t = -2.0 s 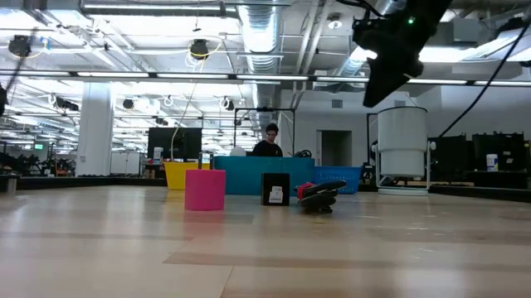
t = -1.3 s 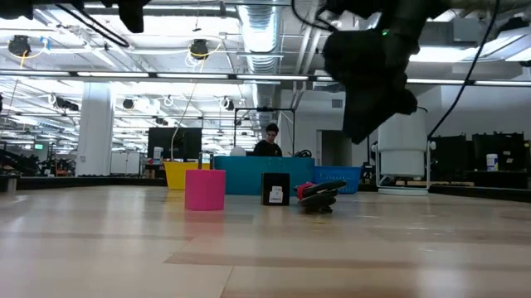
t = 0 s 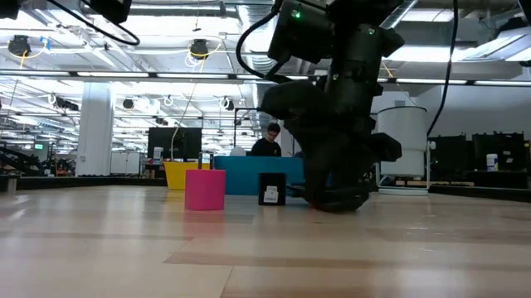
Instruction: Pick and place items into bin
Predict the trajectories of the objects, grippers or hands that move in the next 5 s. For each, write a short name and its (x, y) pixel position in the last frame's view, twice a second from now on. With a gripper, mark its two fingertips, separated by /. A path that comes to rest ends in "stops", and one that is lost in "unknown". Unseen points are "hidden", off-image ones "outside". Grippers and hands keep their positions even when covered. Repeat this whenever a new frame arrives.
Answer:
coiled black cable with red strap: (327, 197) (318, 129) (293, 93) hidden hidden hidden hidden hidden hidden hidden hidden
robot's left gripper: outside outside outside outside outside (149, 19)/(139, 7) (189, 68)/(185, 59) (191, 81)/(187, 69) (141, 65)/(142, 54) (133, 157)/(135, 150) (133, 190)/(137, 190)
robot's right gripper: (313, 210)/(331, 215) (316, 146)/(321, 148) (269, 95)/(275, 101) (268, 87)/(281, 101) (278, 33)/(288, 50) (315, 51)/(326, 72) (328, 59)/(342, 75) (349, 37)/(364, 50) (363, 16)/(374, 31) (362, 18)/(373, 27) (362, 19)/(373, 26)

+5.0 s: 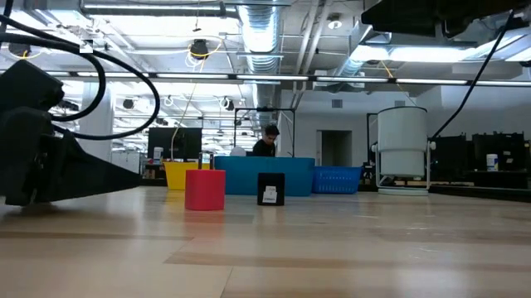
pink wall charger: (205, 189) (205, 189) (205, 189) (205, 189) (207, 189) (211, 189) (211, 189) (211, 189) (208, 187) (199, 164) (209, 89)
robot's left gripper: (133, 190)/(137, 190) (131, 198)/(134, 200) (134, 200)/(138, 205) (158, 205)/(165, 215) (177, 214)/(190, 224) (190, 216)/(203, 226) (193, 211)/(207, 221) (198, 212)/(213, 222) (201, 207)/(213, 213) (197, 183)/(211, 186) (210, 106)/(225, 105)
robot's right gripper: (362, 19)/(373, 26) (356, 26)/(368, 31) (356, 27)/(368, 31) (356, 30)/(368, 29) (369, 15)/(377, 14) (377, 8)/(383, 7) (377, 14)/(383, 12) (378, 18)/(383, 16) stops

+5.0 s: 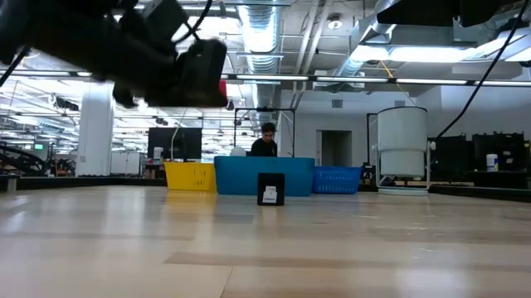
pink wall charger: (209, 89) (201, 73) (199, 104) (197, 133) (198, 155) (198, 178) hidden hidden hidden hidden hidden
robot's left gripper: (210, 106)/(225, 105) (199, 79)/(212, 80) (194, 109)/(206, 111) (197, 141)/(208, 142) (195, 154)/(207, 157) (202, 158)/(216, 160) (207, 146)/(216, 149) (227, 110)/(232, 107) (224, 94)/(225, 85) (189, 125)/(189, 117) (199, 171)/(199, 168)
robot's right gripper: (378, 18)/(383, 16) (378, 18)/(383, 16) (379, 16)/(384, 17) (379, 16)/(385, 17) (380, 18)/(385, 18) (380, 19)/(385, 18) (381, 23)/(383, 21) (382, 28)/(383, 24) stops

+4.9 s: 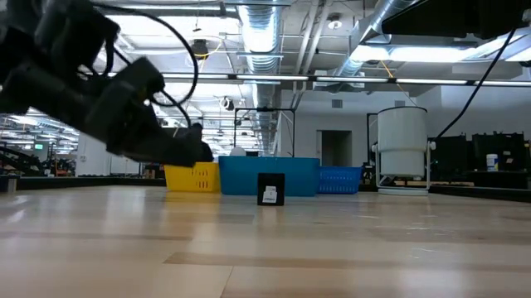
robot's left gripper: (195, 161)/(195, 158) (222, 212)/(227, 217) (236, 214)/(240, 220) (242, 216)/(245, 223) (239, 217)/(244, 225) (242, 217)/(246, 226) (246, 217)/(248, 226) (253, 213)/(256, 223) (261, 211)/(264, 221) (268, 213)/(271, 223) (269, 215)/(271, 222)

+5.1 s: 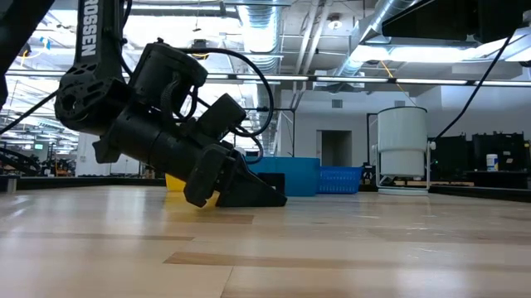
black adapter with white label: (271, 190) (269, 159) (267, 129) (243, 120) (213, 117) (199, 130) (196, 147) (196, 150) (197, 153) (198, 157) (200, 179)
robot's left gripper: (270, 213)/(272, 219) (276, 201)/(279, 205) (282, 150)/(286, 150) (237, 91)/(244, 93) (208, 117)/(217, 118) (196, 132)/(207, 133) (194, 156)/(204, 158) (195, 156)/(206, 158) (197, 158)/(207, 160) (197, 159)/(209, 161) (194, 158)/(213, 162)

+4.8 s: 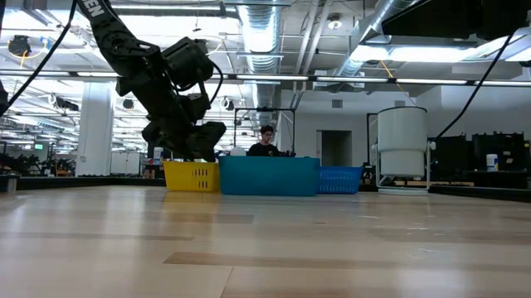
robot's left gripper: (194, 158)/(213, 162) (198, 142)/(218, 145) (198, 79)/(214, 74) (181, 81)/(196, 75) (208, 40)/(205, 21) (165, 54)/(155, 31) (162, 63)/(155, 44) (161, 64)/(153, 46) (160, 84)/(152, 69) (147, 127)/(136, 122) (145, 106)/(132, 96)
robot's right gripper: (383, 30)/(382, 26) (382, 29)/(382, 22) (382, 31)/(385, 20) outside outside/(442, 12) outside/(457, 7) (455, 27)/(438, 46) outside/(449, 12) (489, 1)/(450, 32) (488, 5)/(449, 37) (488, 5)/(449, 37)

